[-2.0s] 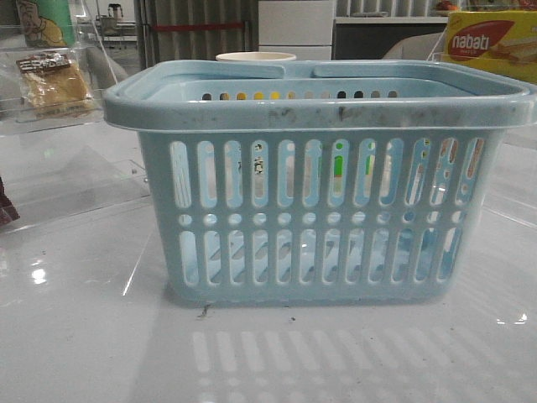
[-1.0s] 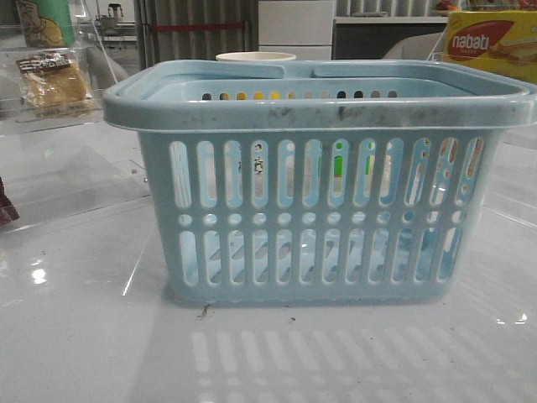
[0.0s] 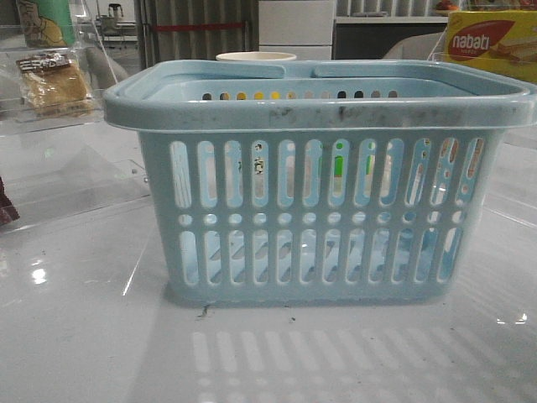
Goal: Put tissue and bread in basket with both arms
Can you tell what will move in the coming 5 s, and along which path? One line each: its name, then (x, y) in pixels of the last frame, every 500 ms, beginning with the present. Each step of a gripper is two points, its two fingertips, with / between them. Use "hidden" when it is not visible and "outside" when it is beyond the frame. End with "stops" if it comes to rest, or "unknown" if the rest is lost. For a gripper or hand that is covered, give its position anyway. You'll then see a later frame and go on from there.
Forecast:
black tissue pack: hidden hidden hidden hidden hidden hidden hidden hidden hidden (352, 88) (392, 252)
right gripper: outside outside outside outside outside outside outside outside outside (339, 102)/(369, 101) (332, 97)/(389, 99)

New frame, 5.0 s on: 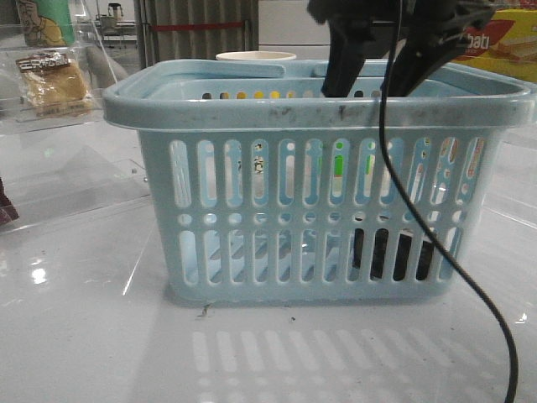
bread in clear wrapper: (54, 84) (54, 84) (54, 84) (54, 84) (54, 84) (54, 84) (55, 83) (57, 82) (58, 51) (60, 11) (185, 19)
left gripper: outside outside outside outside outside (36, 74)/(4, 67) (58, 86)/(21, 77) (46, 86)/(24, 83) outside outside outside

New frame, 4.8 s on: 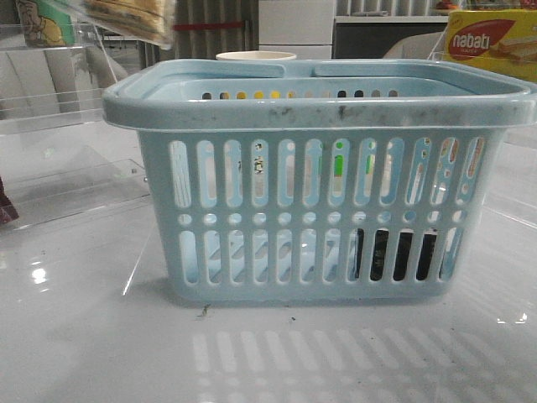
bread in clear wrapper: (128, 3) (280, 46) (281, 138) (282, 169) (283, 200) (284, 207) stops
left gripper: outside (256, 30)/(245, 27) (268, 122)/(253, 123) (262, 76)/(234, 69) (255, 29)/(215, 15) outside outside outside outside outside outside

